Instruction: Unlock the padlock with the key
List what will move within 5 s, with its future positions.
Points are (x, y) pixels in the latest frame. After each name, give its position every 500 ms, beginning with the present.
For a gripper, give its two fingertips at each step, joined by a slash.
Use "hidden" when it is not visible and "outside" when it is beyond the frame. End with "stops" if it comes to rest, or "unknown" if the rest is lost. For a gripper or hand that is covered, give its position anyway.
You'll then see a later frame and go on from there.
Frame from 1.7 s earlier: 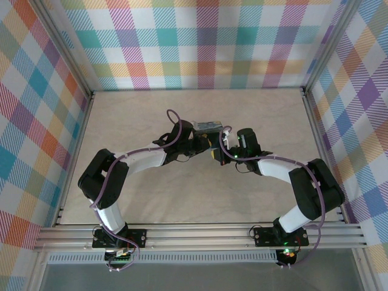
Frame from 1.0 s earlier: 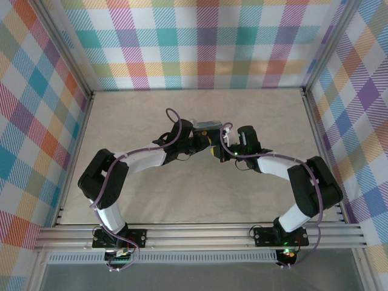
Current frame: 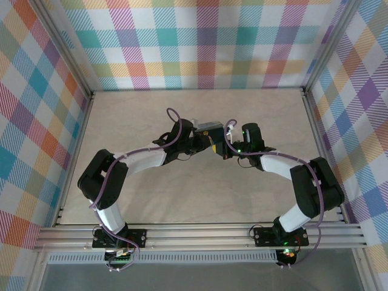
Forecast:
robot's left gripper: (209, 144)/(211, 143) (209, 146)/(213, 145) (199, 155)/(209, 150) (196, 154)/(203, 147) (199, 153)/(203, 145) (202, 152)/(205, 144) (206, 150)/(209, 143) (207, 148)/(208, 146) stops
robot's right gripper: (213, 147)/(213, 147) (213, 148)/(213, 148) (212, 149)/(212, 149) (211, 151)/(211, 151) (211, 152)/(211, 152) (210, 153)/(210, 153) (209, 154)/(209, 154) (209, 153)/(209, 153) (209, 152)/(209, 153) (208, 151)/(210, 154) (210, 149)/(214, 153)

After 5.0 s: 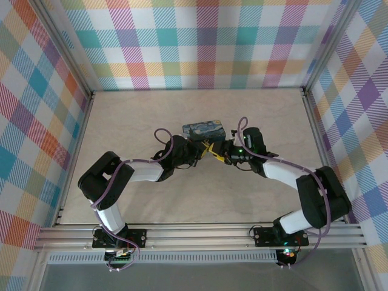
robot's right gripper: (210, 149)/(214, 154) (217, 142)/(229, 143) (222, 145)/(239, 129) (224, 157)/(235, 137) (219, 164)/(225, 143) (215, 167)/(219, 150) (212, 166)/(214, 154) (210, 160)/(211, 153) (210, 157)/(211, 153) (210, 154)/(210, 154) (210, 154)/(210, 154)

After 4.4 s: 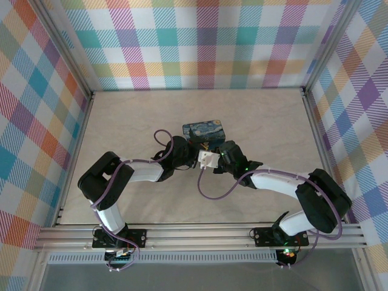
small blue padlock: (206, 149) (206, 149) (206, 150) (206, 150) (207, 152) (209, 155) (211, 157) (212, 158) stops
robot's left gripper: (206, 150)/(206, 149) (206, 149)/(206, 149) (206, 149)/(206, 149) (206, 152)/(206, 151) (205, 152)/(206, 151) (203, 150)/(205, 146) (181, 146)/(186, 139) (172, 144)/(179, 136) (172, 146)/(182, 134) stops
robot's right gripper: (210, 154)/(210, 154) (210, 154)/(210, 154) (209, 154)/(209, 154) (209, 157)/(209, 157) (208, 158)/(208, 158) (211, 164)/(211, 164) (213, 165)/(213, 165) (220, 162)/(220, 162) (221, 165)/(221, 165) (219, 165)/(219, 165) (218, 162)/(221, 165)

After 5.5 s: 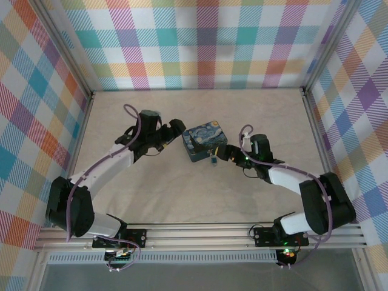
robot's left gripper: (169, 139)/(183, 128) (176, 126)/(193, 118) (183, 129)/(199, 125) (184, 139)/(200, 136) (177, 132)/(195, 129) (188, 137)/(205, 133) (200, 144)/(216, 138) stops
robot's right gripper: (217, 151)/(229, 156) (216, 147)/(228, 153) (213, 143)/(224, 150) (209, 138)/(221, 145) (219, 140)/(230, 145) (220, 146)/(226, 150) (214, 151)/(219, 155) (212, 151)/(216, 154) (210, 152)/(213, 154) stops

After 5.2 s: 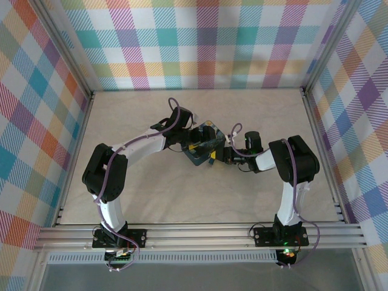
small blue padlock: (212, 161) (212, 161) (214, 160) (215, 157) (216, 154) (217, 151) (220, 150) stops
small silver key: (210, 165) (211, 167) (212, 166) (213, 163) (213, 159) (214, 155) (220, 151) (226, 147) stops
robot's left gripper: (198, 144)/(214, 138) (198, 144)/(214, 138) (198, 145)/(214, 138) (198, 145)/(214, 139) (198, 145)/(215, 139) (198, 145)/(214, 139) (194, 145)/(211, 139) (178, 138)/(196, 132) (161, 140)/(180, 134) (128, 144)/(150, 137) (117, 150)/(139, 145)
robot's right gripper: (211, 155)/(212, 156) (213, 156)/(213, 157) (215, 156)/(215, 156) (216, 152)/(216, 152) (218, 149)/(218, 149) (220, 145)/(220, 145) (226, 143)/(226, 143) (230, 150)/(233, 150) (236, 152)/(252, 153) (253, 153)/(275, 153) (256, 148)/(277, 148)

